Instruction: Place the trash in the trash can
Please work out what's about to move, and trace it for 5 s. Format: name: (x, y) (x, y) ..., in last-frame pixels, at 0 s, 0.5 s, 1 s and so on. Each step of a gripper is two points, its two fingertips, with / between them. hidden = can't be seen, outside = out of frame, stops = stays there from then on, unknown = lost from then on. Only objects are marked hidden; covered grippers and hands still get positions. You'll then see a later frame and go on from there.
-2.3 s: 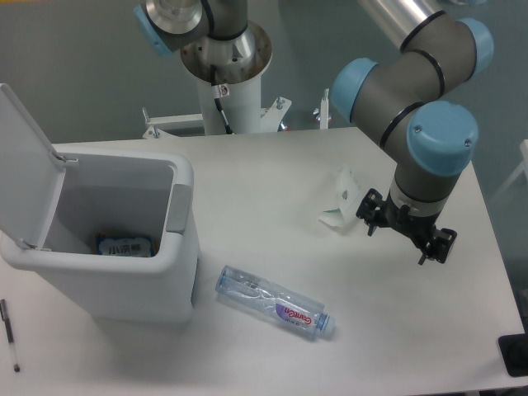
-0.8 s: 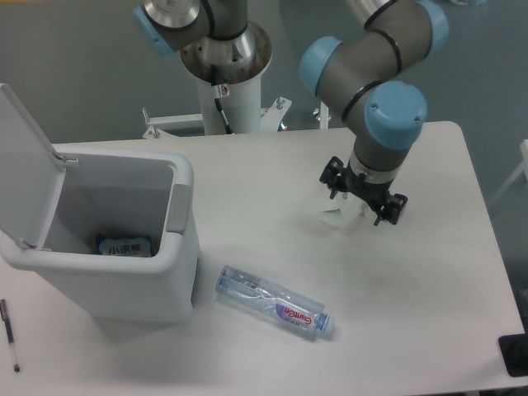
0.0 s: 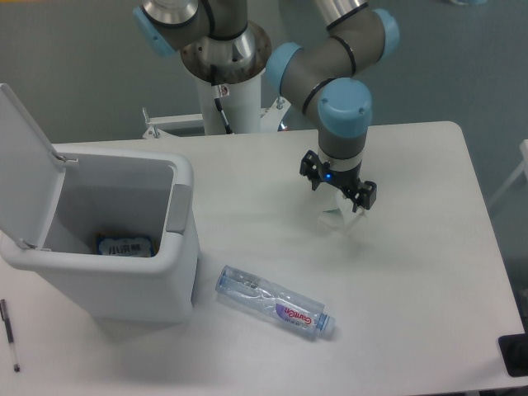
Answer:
white crumpled paper wrapper: (343, 203) (343, 203) (346, 203) (348, 208) (350, 220) (350, 236) (339, 250) (311, 241) (247, 225) (168, 212) (139, 238)
gripper: (355, 206)/(317, 187) (357, 200)/(323, 183) (344, 194)/(340, 192) (351, 197)/(351, 197) (358, 204)/(358, 204) (360, 222)/(360, 222) (350, 237)/(350, 237) (325, 212)/(324, 212) (247, 184)/(245, 183) (136, 164)/(133, 163) (132, 181)/(101, 160)

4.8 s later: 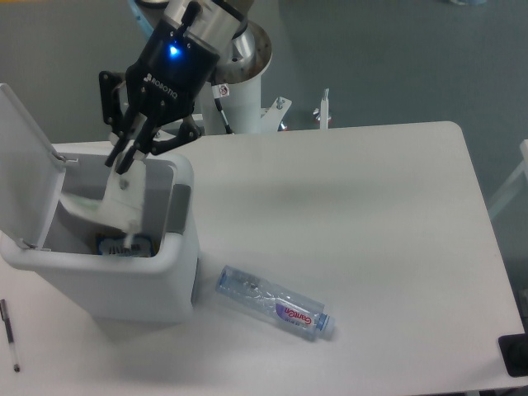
white crumpled paper wrapper: (116, 203) (146, 246) (144, 242) stops
gripper: (123, 176)/(107, 166) (138, 184)/(100, 159) (152, 199)/(111, 173) (275, 248)/(213, 223) (343, 270)/(286, 257) (355, 266)/(310, 279) (344, 286)/(309, 314) (336, 296)/(307, 329) (326, 298)/(301, 335) (320, 296)/(297, 334) (313, 306)/(297, 334)

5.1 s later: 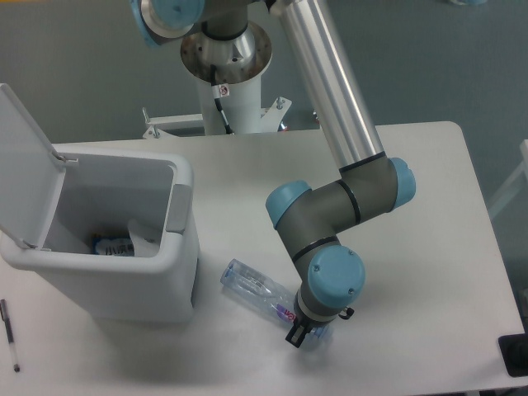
clear plastic water bottle: (275, 299) (280, 302) (308, 302) (332, 304) (318, 285) (279, 263) (221, 239) (137, 225) (98, 222) (100, 220) (112, 218)
gripper: (312, 309)/(298, 332) (318, 314)/(305, 335) (349, 317)/(333, 339) (380, 322)/(355, 344) (371, 317)/(338, 330) (319, 287)/(275, 284) (242, 268)/(194, 247) (138, 261)/(93, 231) (96, 251)/(57, 221) (101, 255)/(67, 225) (108, 253)/(69, 217)

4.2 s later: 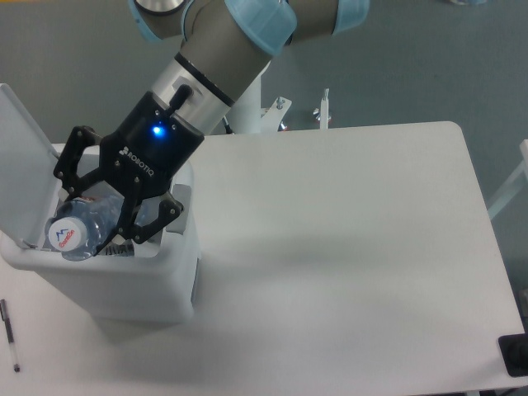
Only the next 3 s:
clear plastic water bottle: (93, 222) (105, 219) (118, 217) (118, 213) (111, 215) stops
gripper: (95, 254)/(58, 223) (102, 252)/(69, 222) (113, 249)/(67, 206) (158, 254)/(102, 209) (256, 283)/(190, 243) (358, 266)/(299, 251) (396, 270)/(343, 253)

